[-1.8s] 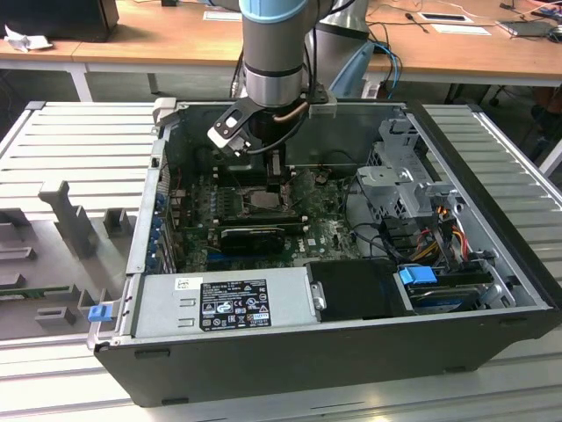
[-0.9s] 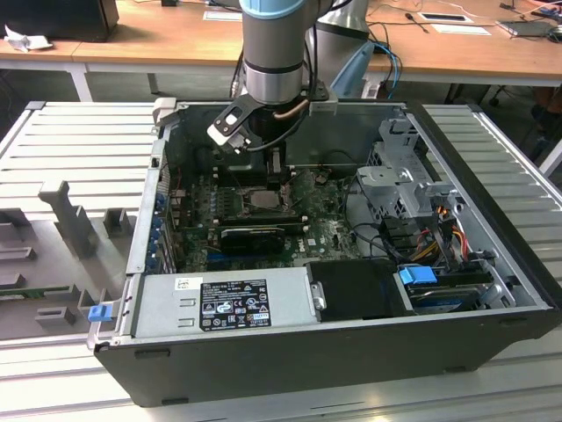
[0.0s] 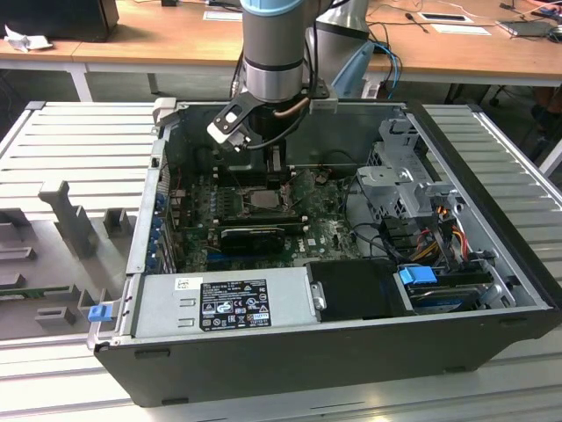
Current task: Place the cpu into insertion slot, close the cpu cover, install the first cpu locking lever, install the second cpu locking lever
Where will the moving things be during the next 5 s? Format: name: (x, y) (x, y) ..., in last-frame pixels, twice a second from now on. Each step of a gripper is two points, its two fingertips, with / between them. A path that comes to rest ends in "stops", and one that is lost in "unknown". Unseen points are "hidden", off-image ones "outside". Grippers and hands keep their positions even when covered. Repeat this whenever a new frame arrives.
gripper: (273, 189)/(273, 189) (274, 187)/(274, 187) (274, 183)/(274, 183) (274, 176)/(274, 176) (276, 175)/(276, 175) (278, 175)/(278, 175) (281, 175)/(281, 175) (285, 175)/(285, 175) (289, 175)/(289, 174) stops

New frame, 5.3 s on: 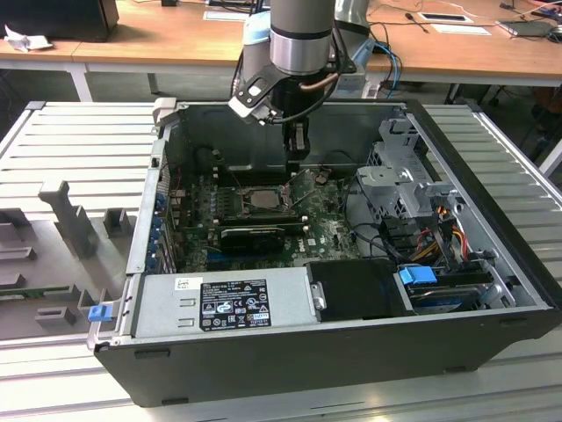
gripper: (291, 173)/(291, 173) (293, 168)/(293, 168) (300, 165)/(300, 165) (311, 165)/(311, 165) (316, 167)/(316, 167) (316, 170)/(316, 170) (317, 174)/(317, 174) (323, 176)/(322, 176) (325, 180)/(325, 179) (322, 182)/(322, 182) (312, 181)/(312, 181)

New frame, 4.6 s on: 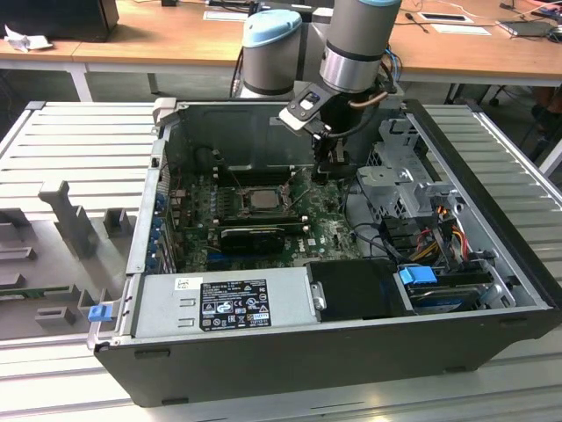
metal CPU socket cover: (297, 187) (294, 187) (290, 186) (287, 186) (284, 186) (269, 196) stops
gripper: (320, 182)/(320, 182) (312, 181)/(312, 181) (308, 181)/(308, 181) (302, 182)/(302, 182) (295, 183)/(295, 183) (286, 186)/(286, 186) (281, 190)/(281, 190) (277, 193)/(277, 193) (273, 194)/(273, 194) (268, 194)/(268, 194) (266, 194)/(266, 194)

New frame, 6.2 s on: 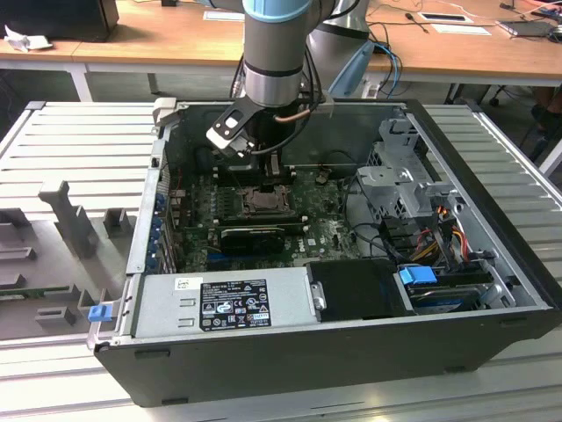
gripper: (266, 193)/(266, 192) (266, 192)/(266, 192) (266, 191)/(266, 191) (266, 190)/(266, 190) (266, 189)/(266, 189) (266, 188)/(266, 188) (266, 187)/(266, 187) (266, 187)/(266, 187) (266, 187)/(266, 186) (267, 184)/(267, 184) (267, 180)/(267, 180)

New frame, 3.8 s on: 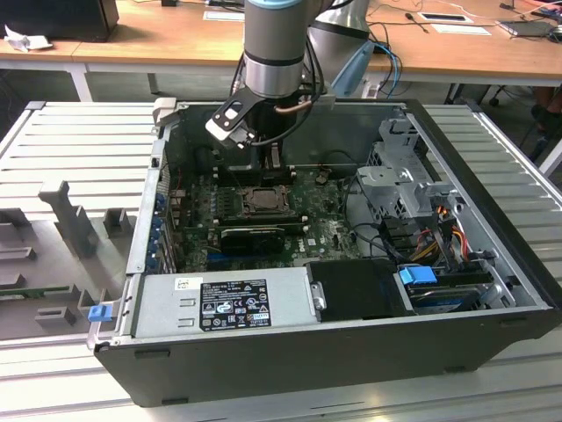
gripper: (266, 187)/(266, 187) (266, 186)/(266, 185) (267, 182)/(267, 182) (267, 176)/(267, 176) (267, 169)/(267, 169) stops

